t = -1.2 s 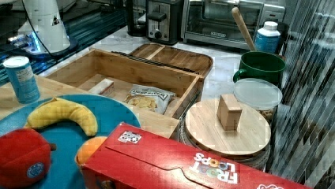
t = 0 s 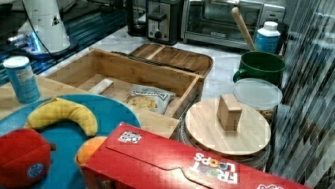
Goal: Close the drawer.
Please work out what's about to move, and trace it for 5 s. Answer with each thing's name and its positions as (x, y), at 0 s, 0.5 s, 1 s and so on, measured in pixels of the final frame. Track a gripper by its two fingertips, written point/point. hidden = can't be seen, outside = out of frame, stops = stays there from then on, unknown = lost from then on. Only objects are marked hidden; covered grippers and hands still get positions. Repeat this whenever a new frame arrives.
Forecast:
wooden drawer with black handle: (126, 91) (126, 91) (126, 91) (126, 91) (125, 92) (124, 93) (120, 96) (113, 103) (100, 116) (92, 124) (88, 128)
white bag of chips: (148, 101) (148, 101) (148, 101) (148, 101) (147, 102) (146, 103) (143, 106) (139, 110) hidden hidden hidden
small white and red box: (101, 89) (101, 89) (101, 89) (101, 89) (100, 90) (99, 91) (95, 93) (90, 98) hidden hidden hidden
black robot gripper: outside outside outside (172, 30)/(175, 31) (163, 41)/(166, 42) (152, 55)/(155, 56) (145, 66)/(149, 67) (146, 74)/(150, 75) (144, 88)/(148, 89) (139, 96)/(143, 97) (132, 100)/(137, 101)

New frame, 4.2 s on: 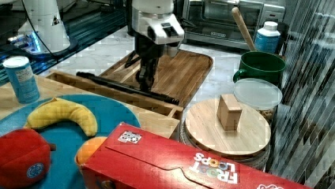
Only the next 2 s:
wooden drawer with black handle: (95, 121) (90, 125) (86, 129) (83, 133) (83, 133)
black robot gripper: (143, 93)/(147, 94) (136, 98)/(141, 99) (130, 102)/(134, 103) (125, 105)/(129, 107) (125, 105)/(129, 107)

